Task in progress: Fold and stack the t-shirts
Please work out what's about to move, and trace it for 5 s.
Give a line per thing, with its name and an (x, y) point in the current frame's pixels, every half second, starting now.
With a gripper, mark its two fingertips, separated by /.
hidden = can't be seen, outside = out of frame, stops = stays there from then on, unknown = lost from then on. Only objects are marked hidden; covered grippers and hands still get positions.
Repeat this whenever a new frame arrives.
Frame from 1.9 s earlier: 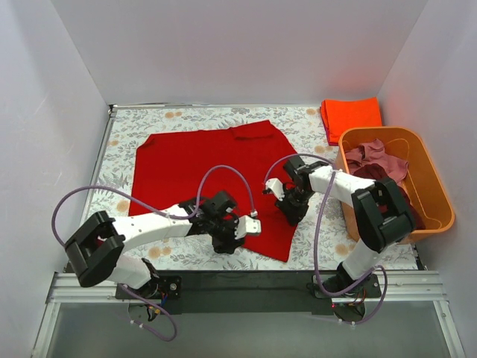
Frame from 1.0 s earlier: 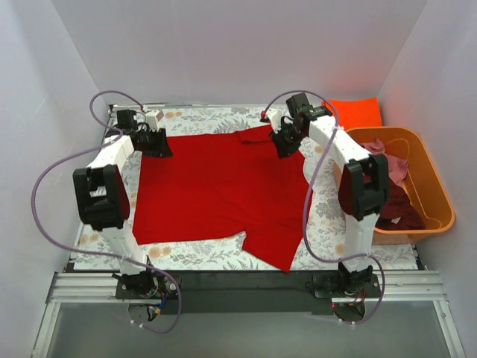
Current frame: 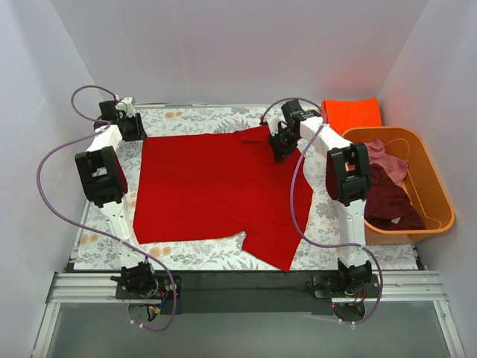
robot's left gripper: (141, 137)/(148, 136) (149, 134)/(156, 133) (148, 131)/(155, 130) (147, 130)/(154, 129) (138, 126)/(146, 125) (146, 137)/(153, 138) (147, 135)/(152, 136) (149, 136)/(152, 137) (151, 135)/(152, 135) (148, 134)/(149, 135) (146, 133)/(146, 134)
robot's right gripper: (277, 161)/(279, 159) (272, 134)/(277, 130) (274, 137)/(280, 134) (277, 135)/(280, 134) (276, 137)/(276, 137) (275, 133)/(275, 133) (275, 132)/(275, 132) (274, 129)/(274, 129) (274, 125)/(274, 125) (275, 114)/(275, 114) (279, 119)/(279, 119)

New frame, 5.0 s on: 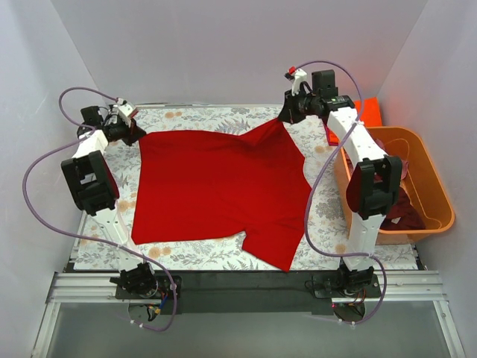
red t-shirt: (224, 189) (227, 199) stops
robot's left gripper: (146, 133)/(146, 134) (142, 151)/(142, 152) (148, 177)/(148, 178) (144, 168)/(144, 169) (143, 163)/(148, 174) (160, 151)/(167, 157) (158, 146)/(165, 152) stops
robot's right gripper: (278, 118)/(278, 118) (283, 142)/(283, 142) (282, 172)/(282, 172) (279, 170)/(279, 170) (280, 181)/(286, 180) (254, 182)/(257, 175) (258, 186)/(262, 179) (253, 183)/(256, 177) (256, 184)/(256, 184) (263, 158)/(265, 155) (264, 153)/(266, 150)

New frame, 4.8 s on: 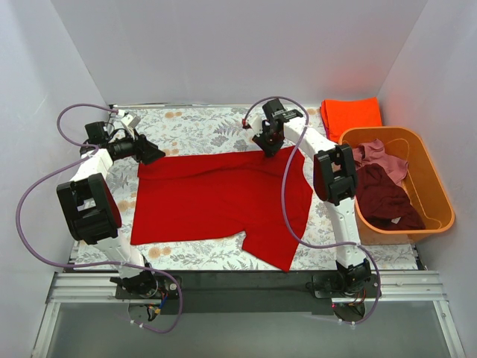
robot's left gripper: (158, 147)/(165, 153) (158, 147)/(166, 153) (230, 144)/(235, 151) (258, 146)/(266, 154) (254, 147)/(263, 157) (254, 153)/(263, 162) (248, 146)/(257, 155) (252, 150)/(254, 152) (259, 157)/(265, 164) (256, 160)/(258, 162) (255, 159)/(256, 160)
robot's right gripper: (267, 156)/(270, 153) (260, 151)/(263, 147) (277, 151)/(281, 148) (286, 151)/(291, 149) (283, 157)/(288, 155) (283, 162)/(288, 160) (283, 165)/(286, 164) (283, 165)/(285, 164) stops

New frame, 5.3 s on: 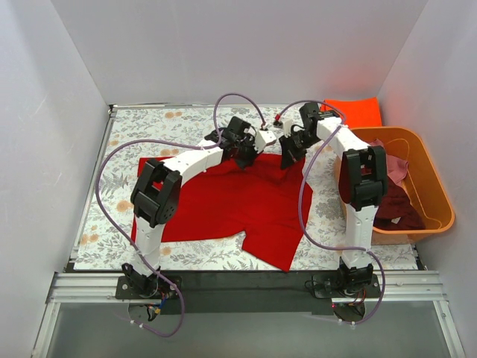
red t-shirt: (227, 202) (227, 203) (227, 203) (227, 203) (227, 202) (227, 202) (227, 201) (227, 201) (227, 201) (226, 189) (225, 186)
robot's left gripper: (252, 164)/(252, 165) (240, 177)/(242, 182) (238, 167)/(240, 172) (217, 154)/(222, 158) (203, 153)/(209, 156) (200, 158)/(206, 160) (192, 162)/(199, 164) (151, 159)/(158, 159) (146, 164)/(153, 163) (146, 154)/(151, 153) (137, 141)/(153, 142)
robot's right gripper: (281, 168)/(281, 168) (276, 181)/(278, 179) (284, 165)/(289, 161) (289, 178)/(296, 177) (285, 169)/(287, 169) (293, 158)/(293, 158) (295, 150)/(295, 150) (296, 147)/(301, 146) (275, 155)/(279, 153) (280, 145)/(287, 143) (278, 142)/(291, 126)

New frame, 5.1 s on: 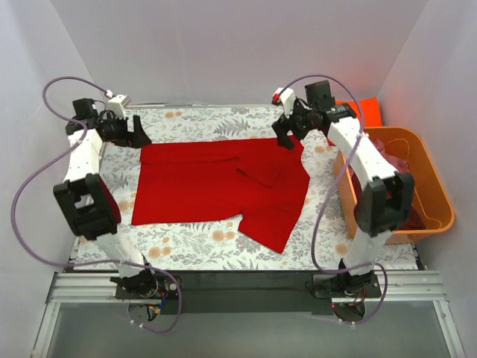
red t-shirt: (225, 186) (225, 186) (225, 186) (225, 186) (225, 185) (225, 185) (225, 184) (225, 181) (225, 175) (223, 171) (222, 170)
robot's left gripper: (135, 139)/(152, 142) (143, 186)/(156, 192) (141, 189)/(155, 196) (141, 197)/(153, 205) (143, 210)/(146, 218) (140, 218)/(141, 224) (140, 221)/(140, 223) (136, 205)/(136, 206) (135, 182)/(136, 183) (142, 176)/(142, 177) (141, 174)/(141, 175)
robot's right gripper: (278, 144)/(290, 127) (290, 220)/(294, 207) (286, 224)/(290, 211) (287, 220)/(288, 216) (287, 217)/(287, 217) (287, 217)/(287, 217) (290, 222)/(290, 222) (289, 204)/(289, 204) (286, 180)/(286, 180) (285, 165)/(285, 165) (283, 163)/(283, 163)

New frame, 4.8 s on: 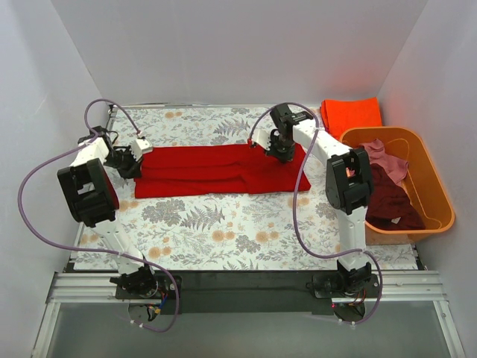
robot's left gripper: (141, 176)/(142, 177) (141, 174)/(143, 177) (128, 176)/(140, 181) (128, 186)/(141, 186) (130, 186)/(141, 185) (137, 188)/(143, 187) (138, 187)/(139, 187) (138, 196)/(139, 196) (137, 195)/(144, 194) (196, 172)/(206, 179) (250, 200)/(259, 203)
robot's right gripper: (283, 162)/(283, 162) (283, 162)/(283, 161) (297, 168)/(302, 162) (298, 179)/(305, 175) (298, 181)/(303, 179) (301, 183)/(302, 182) (304, 182)/(304, 182) (311, 196)/(311, 196) (308, 196)/(311, 194) (300, 189)/(305, 187) (295, 200)/(301, 198)

